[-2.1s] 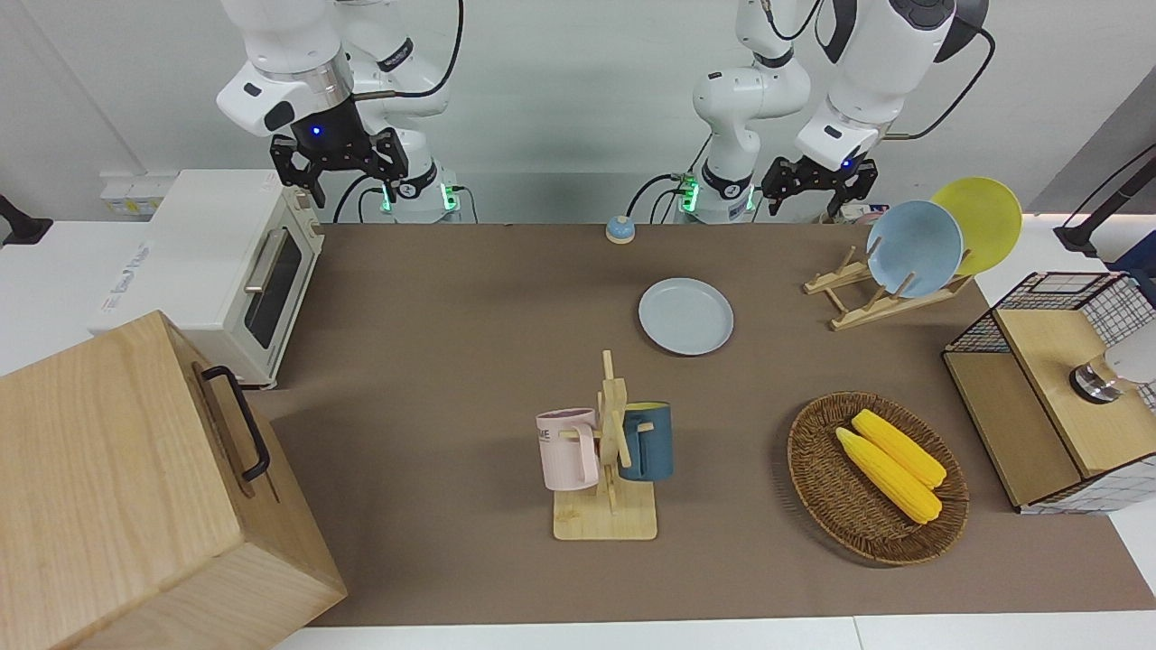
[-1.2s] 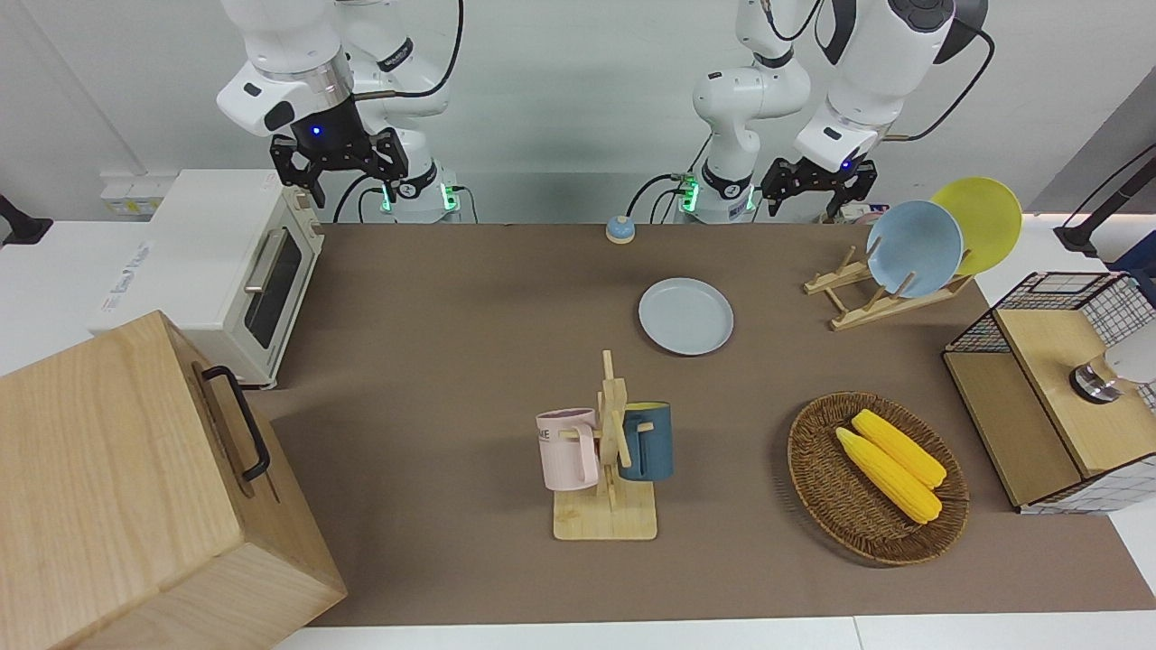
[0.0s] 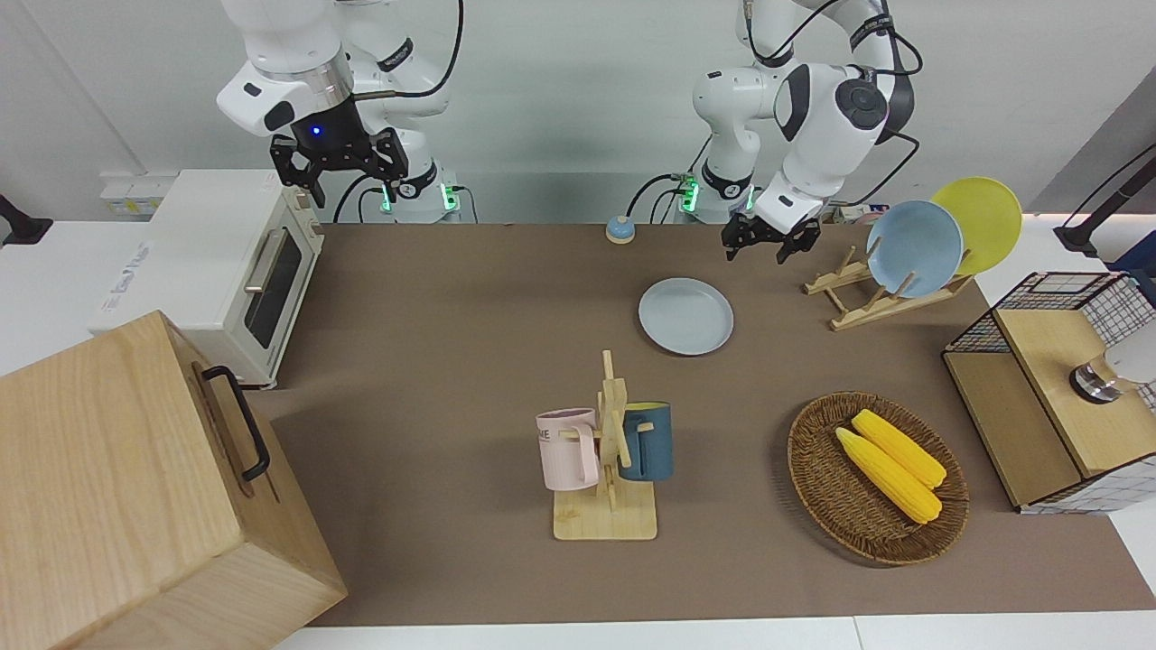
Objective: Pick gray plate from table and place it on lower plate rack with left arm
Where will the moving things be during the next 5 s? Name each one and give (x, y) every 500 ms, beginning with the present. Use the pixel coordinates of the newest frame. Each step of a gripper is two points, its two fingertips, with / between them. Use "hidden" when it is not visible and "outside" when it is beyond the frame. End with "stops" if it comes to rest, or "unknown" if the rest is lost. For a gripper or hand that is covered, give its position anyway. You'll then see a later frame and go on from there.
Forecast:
robot's left gripper: (731, 258)/(777, 260) (717, 276)/(762, 278) (701, 291)/(743, 293) (698, 303)/(739, 304) (697, 307)/(738, 308) (702, 310)/(730, 310) (711, 315)/(723, 315) (716, 316)/(720, 316) (716, 315)/(720, 315) (721, 308)/(723, 308) (726, 299)/(728, 299)

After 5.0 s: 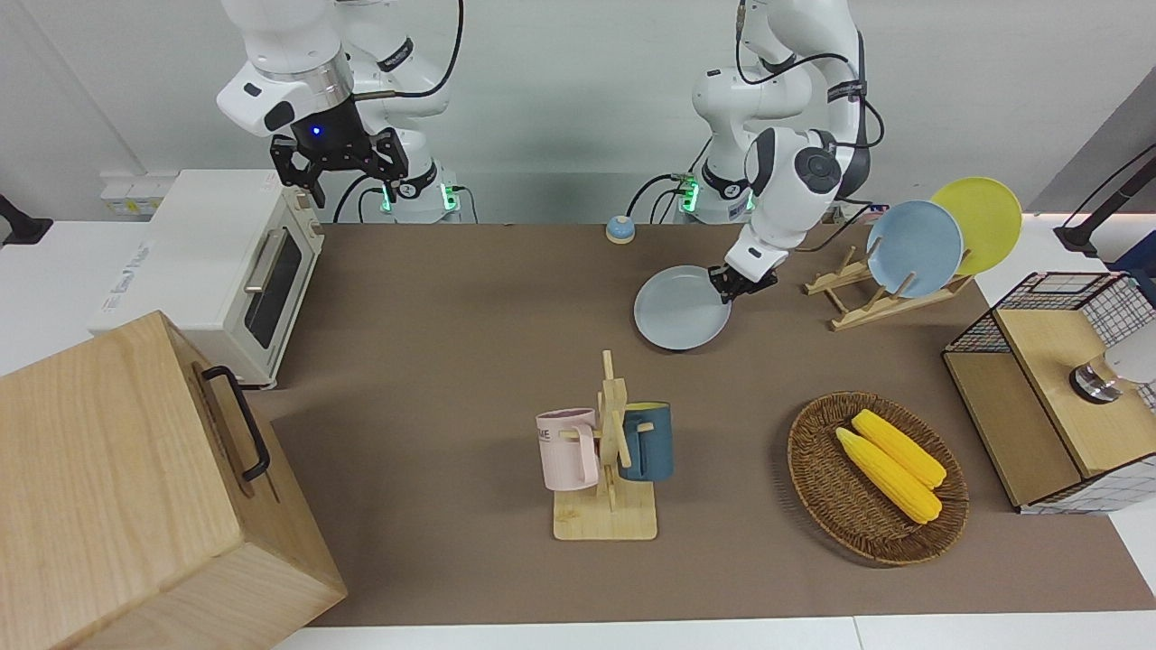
gray plate: (683, 307) (716, 287) (749, 267) (781, 248) (812, 237) (841, 232) (864, 226) (868, 231) (872, 237) (876, 242) (872, 250)
robot's left gripper: (726, 299)/(728, 299) (740, 284)/(742, 284) (786, 255)/(788, 255) (833, 228)/(835, 228) (861, 211)/(863, 210) (885, 195)/(887, 194) (907, 186)/(909, 184) (909, 188)/(911, 186) (907, 197)/(909, 195) (909, 201)/(911, 199) (902, 207)/(904, 205)

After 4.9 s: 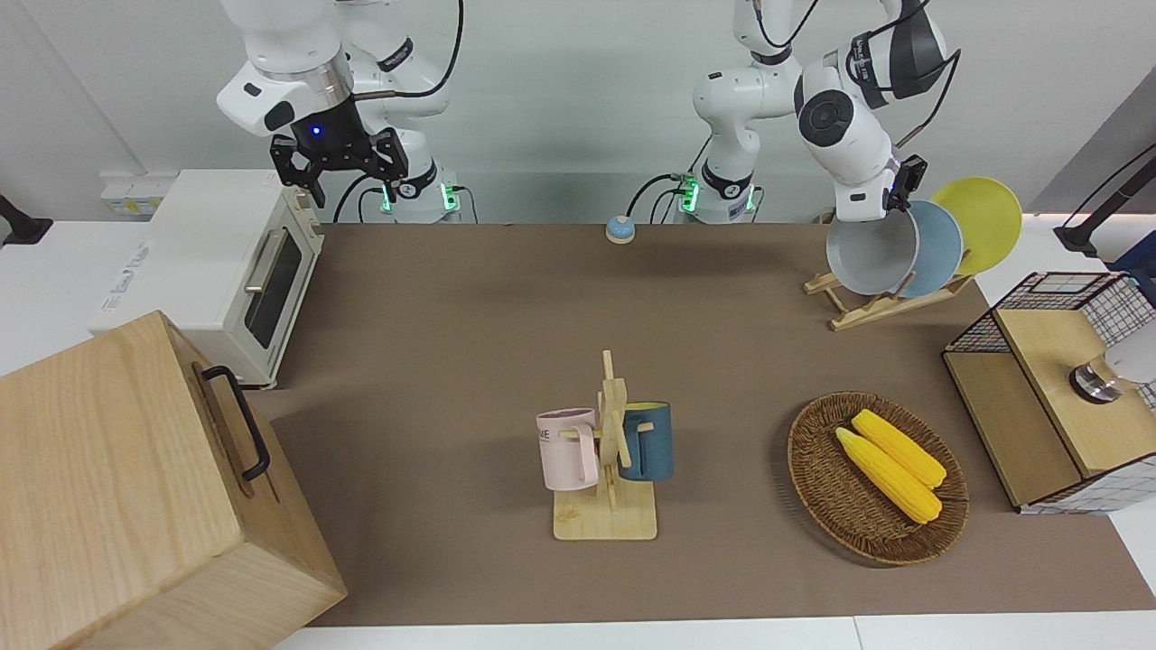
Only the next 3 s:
gray plate: (872, 249) (869, 254) (858, 267) stops
robot's left gripper: (903, 206)/(905, 205) (898, 213)/(900, 211) (886, 225)/(888, 223) (886, 229)/(890, 224) (869, 245)/(906, 208) (853, 251)/(895, 218) (812, 234)/(862, 217)

